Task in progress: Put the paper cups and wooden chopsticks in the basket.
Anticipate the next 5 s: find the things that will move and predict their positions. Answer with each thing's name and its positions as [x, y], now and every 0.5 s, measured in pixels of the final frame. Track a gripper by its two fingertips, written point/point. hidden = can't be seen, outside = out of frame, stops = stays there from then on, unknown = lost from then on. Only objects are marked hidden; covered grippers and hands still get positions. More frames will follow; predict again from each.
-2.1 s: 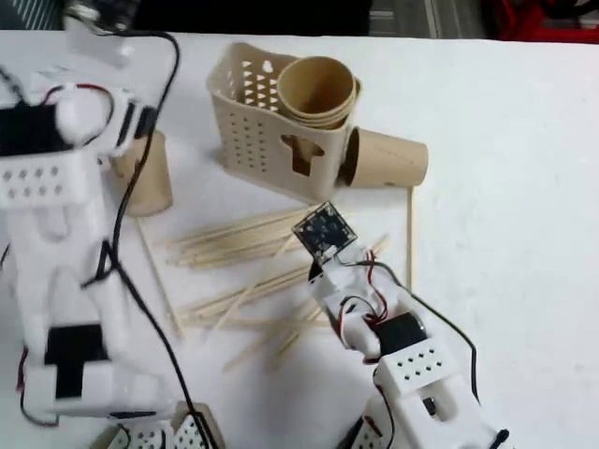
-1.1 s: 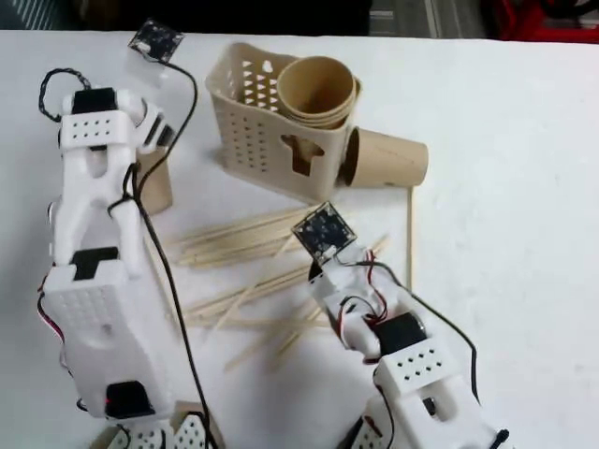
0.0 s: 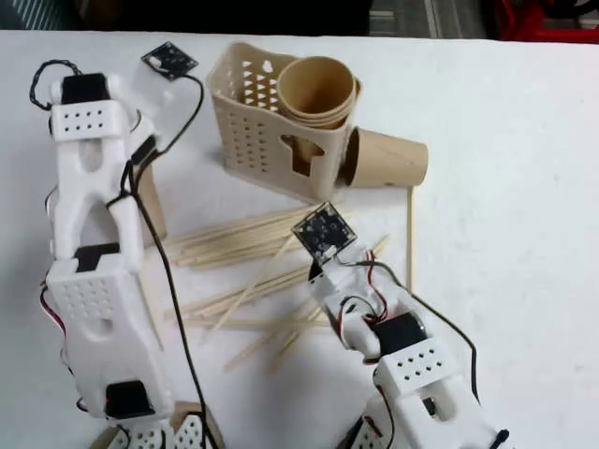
brown paper cup: [137, 203] [142, 199] [141, 202] [120, 195] [105, 168] [127, 117] [184, 53] [285, 45] [303, 54] [312, 80] [315, 90]
wooden chopsticks: [145, 287] [145, 287] [145, 287] [132, 284] [117, 280] [108, 278] [100, 277] stops
left gripper: [105, 183]/[148, 173] [103, 180]/[149, 168] [105, 196]/[166, 180] [93, 194]/[148, 180] [80, 168]/[131, 160] [100, 119]/[154, 119] [159, 53]/[215, 68] [257, 46]/[314, 64] [273, 54]/[334, 75] [273, 48]/[348, 69] [236, 57]/[313, 78]

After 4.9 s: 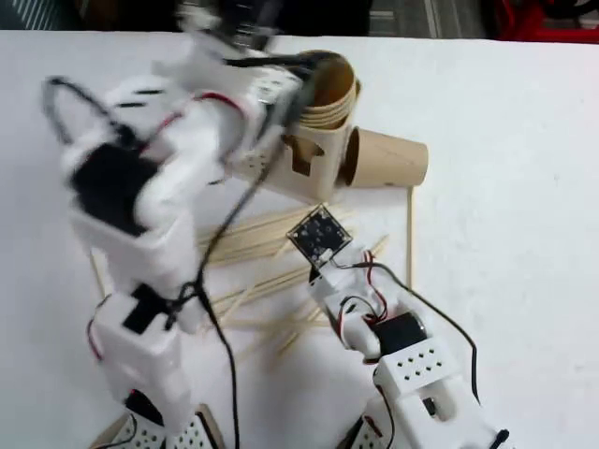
brown paper cup: [386, 159] [386, 159] [386, 159] [386, 159] [386, 159] [386, 159] [386, 159] [386, 159] [386, 159] [399, 153] [412, 148]
left gripper: [245, 42]/[326, 62] [197, 118]/[263, 141] [150, 196]/[195, 207] [131, 248]/[167, 248] [131, 260]/[165, 260] stops
right gripper: [313, 266]/[326, 257] [313, 266]/[326, 257] [313, 266]/[326, 257] [354, 235]/[370, 228] [379, 194]/[411, 187] [364, 160]/[410, 156] [361, 159]/[402, 156] [357, 159]/[395, 156] [354, 158]/[387, 155] [383, 157]/[413, 153] [413, 156]/[438, 152]

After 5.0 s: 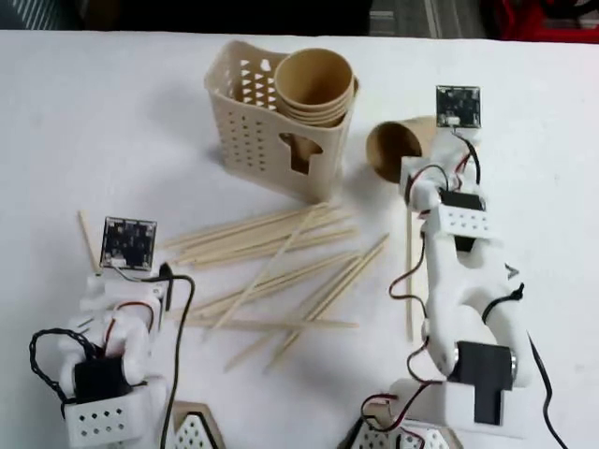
brown paper cup: [412, 148] [386, 180] [360, 212] [334, 244] [328, 259] [322, 273] [323, 273] [341, 265] [351, 270] [359, 278] [366, 285]
right gripper: [413, 156]/[438, 152] [402, 120]/[422, 117] [391, 84]/[407, 83] [380, 49]/[391, 49] [337, 118]/[372, 112] [294, 186]/[352, 175] [291, 238]/[347, 218] [323, 258]/[378, 236] [336, 268]/[390, 248] [343, 278]/[396, 259] [349, 287]/[401, 270]

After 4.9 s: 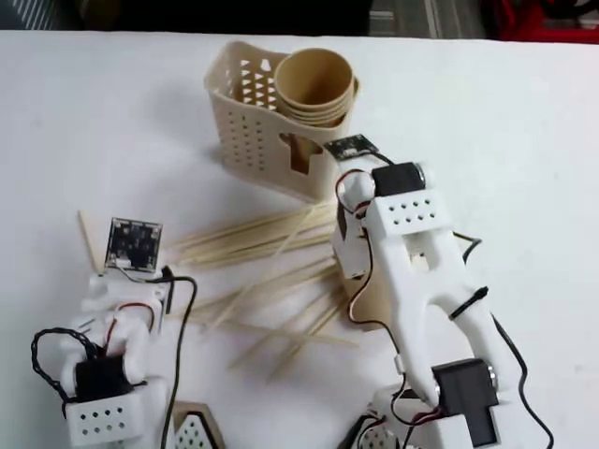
brown paper cup: [365, 285] [369, 285] [372, 285] [381, 269] [395, 224] [385, 109] [340, 49] [318, 59] [314, 79] [314, 86] [314, 87]
right gripper: [348, 285]/[401, 268] [350, 294]/[401, 277] [351, 301]/[401, 284] [358, 287]/[408, 273] [364, 244]/[425, 232] [339, 126]/[422, 115] [295, 60]/[376, 49] [280, 74]/[359, 56] [284, 86]/[388, 64] [280, 85]/[325, 74] [290, 81]/[317, 74]

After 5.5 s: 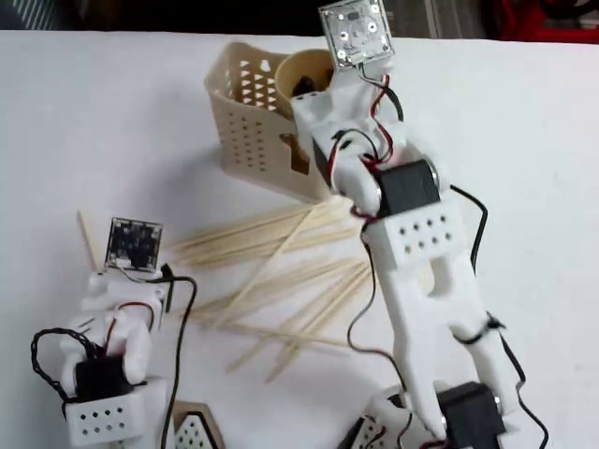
wooden chopsticks: [410, 264] [410, 264] [410, 264] [410, 264] [418, 264] [425, 260] [429, 243] [367, 175] [289, 94] [251, 69] [247, 80]
right gripper: [304, 78]/[329, 71] [339, 133]/[365, 127] [373, 189]/[400, 183] [397, 224]/[424, 221] [411, 223]/[426, 223] [418, 220]/[429, 220] [420, 196]/[430, 196] [364, 121]/[375, 121] [295, 35]/[306, 35] [249, 7]/[260, 4] [251, 51]/[285, 42]

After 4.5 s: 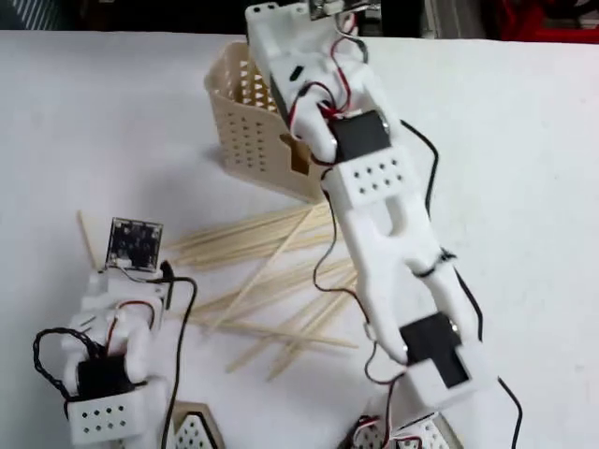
wooden chopsticks: [251, 69] [247, 80] [244, 84] stops
wooden chopsticks: [331, 308] [331, 308] [331, 308] [331, 308] [331, 308] [331, 308] [333, 310] [341, 314] [360, 315] [371, 285] [384, 254]
wooden chopsticks: [271, 332] [271, 332] [271, 332] [271, 332] [271, 332] [272, 330] [273, 327] [274, 325] [271, 324] [268, 342] [265, 356]
left gripper: [133, 261]/[166, 262] [133, 261]/[166, 262] [133, 261]/[166, 262] [133, 261]/[166, 262] [133, 261]/[166, 262] [133, 261]/[166, 262] [133, 261]/[166, 262] [133, 261]/[166, 262] [133, 261]/[166, 262] [83, 259]/[134, 253] [39, 256]/[106, 244]
right gripper: [249, 7]/[260, 4] [251, 51]/[285, 42] [280, 114]/[318, 104] [358, 190]/[394, 185] [368, 239]/[398, 239] [363, 263]/[390, 267] [371, 260]/[394, 266] [382, 255]/[398, 262] [382, 243]/[397, 245] [394, 221]/[407, 224] [409, 196]/[419, 200]

